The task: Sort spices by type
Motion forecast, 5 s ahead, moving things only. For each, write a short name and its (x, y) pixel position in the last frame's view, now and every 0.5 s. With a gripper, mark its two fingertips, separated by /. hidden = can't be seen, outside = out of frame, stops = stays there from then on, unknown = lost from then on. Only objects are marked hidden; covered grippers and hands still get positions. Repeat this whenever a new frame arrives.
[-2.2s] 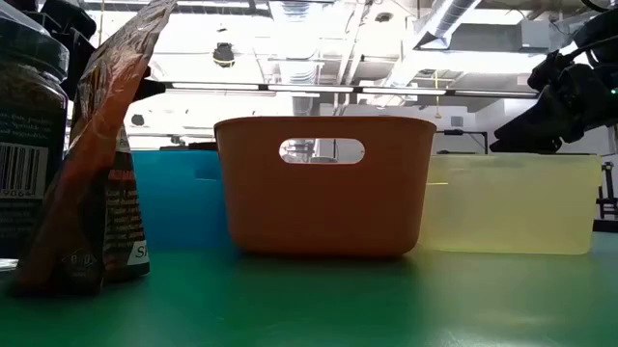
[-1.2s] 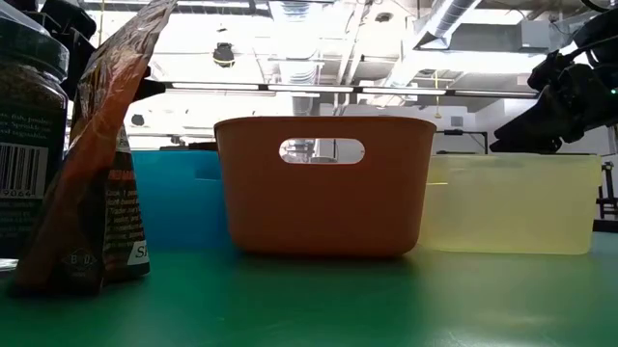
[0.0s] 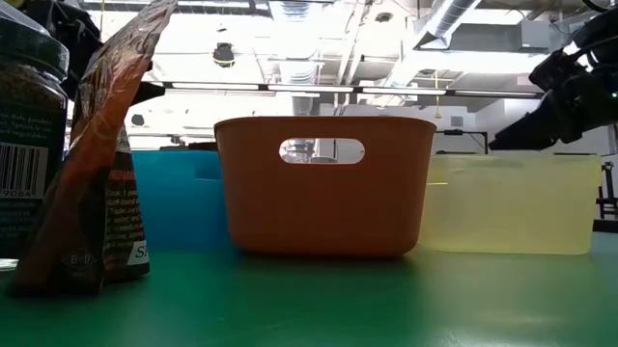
brown spice pouch with nutrition label: (213, 183) (213, 183) (213, 183) (213, 183) (213, 183) (213, 183) (213, 182) (214, 156) (220, 97) (206, 76) (183, 122)
robot's left gripper: (163, 85)/(152, 64) (163, 87)/(156, 65) (168, 79)/(170, 64) (207, 105)/(207, 99) (227, 134)/(220, 131) (223, 139)/(211, 136) (215, 155)/(208, 156) (225, 124)/(225, 124) (223, 63)/(223, 63) (209, 35)/(209, 35) (184, 84)/(184, 84)
robot's right gripper: (495, 141)/(488, 149) (487, 122)/(482, 134) (477, 82)/(475, 107) (454, 89)/(452, 109) (439, 75)/(435, 95) (443, 72)/(436, 92) stops

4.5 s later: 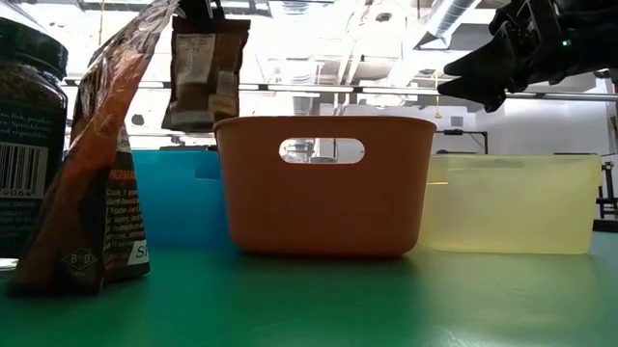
brown spice pouch with nutrition label: (206, 76) (183, 122) (170, 158) (174, 157) (184, 140) (193, 151) (202, 163) (208, 171) stops
robot's left gripper: (209, 35)/(209, 35) (184, 84)/(184, 84) (165, 116)/(165, 116) (168, 112)/(168, 112) (194, 99)/(194, 99) (215, 127)/(215, 127) (203, 143)/(203, 143) (209, 124)/(209, 124) (209, 136)/(209, 136) (211, 137)/(210, 136) (216, 136)/(212, 129)

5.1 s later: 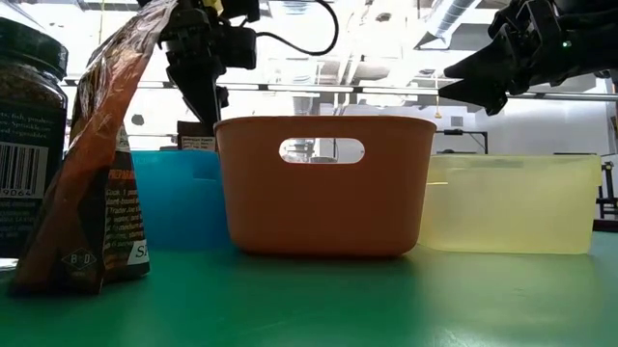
orange taco seasoning packet: (99, 159) (99, 159) (99, 159) (99, 159) (99, 159) (103, 158) (138, 123) (173, 91) (190, 119) (188, 149) (188, 167)
robot's left gripper: (217, 133)/(214, 126) (229, 90)/(222, 80) (215, 10)/outside (208, 23)/outside (185, 36)/outside (165, 60)/(117, 26) (124, 66)/(124, 66) outside (186, 84)/(186, 84) (187, 131)/(187, 131) (179, 137)/(179, 137)

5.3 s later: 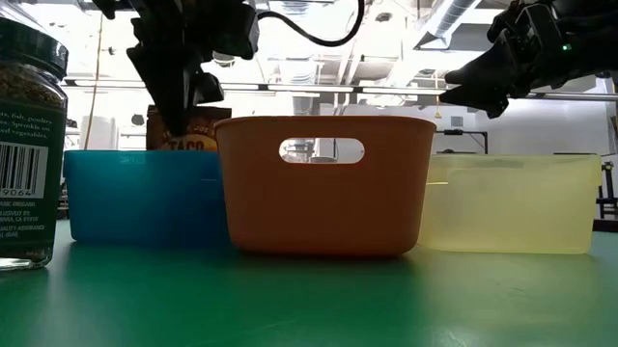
brown spice pouch with nutrition label: hidden hidden hidden hidden hidden hidden hidden hidden hidden (268, 97) (285, 27)
robot's left gripper: (181, 134)/(178, 131) (183, 136)/(175, 129) (196, 114)/(188, 105) (208, 98)/(200, 90) (231, 101)/(227, 98) (229, 126)/(224, 125) (227, 146)/(221, 145) (223, 161)/(216, 162) (224, 148)/(224, 148) (273, 60)/(273, 60) outside

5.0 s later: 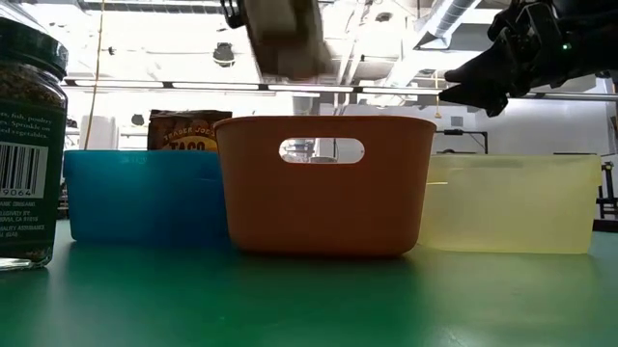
brown spice pouch with nutrition label: (285, 27) (225, 10) (168, 40) (155, 113) (151, 141) (148, 157) stops
robot's left gripper: outside outside (162, 5)/(162, 5) (151, 70)/(151, 70) (141, 100)/(141, 100) (141, 108)/(126, 100) (185, 61)/(169, 44) outside outside (138, 10)/outside outside

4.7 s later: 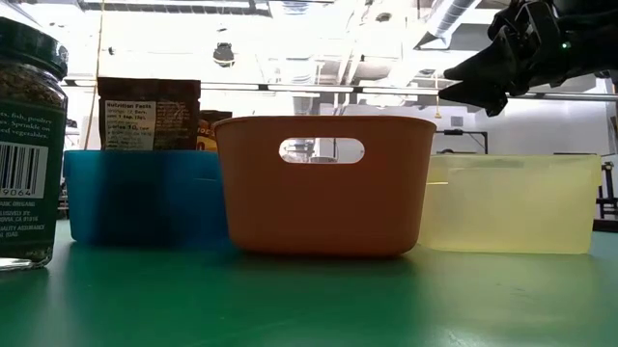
robot's left gripper: outside outside outside outside outside outside outside (59, 23)/outside (86, 40)/outside (80, 119)/outside (55, 112)/outside

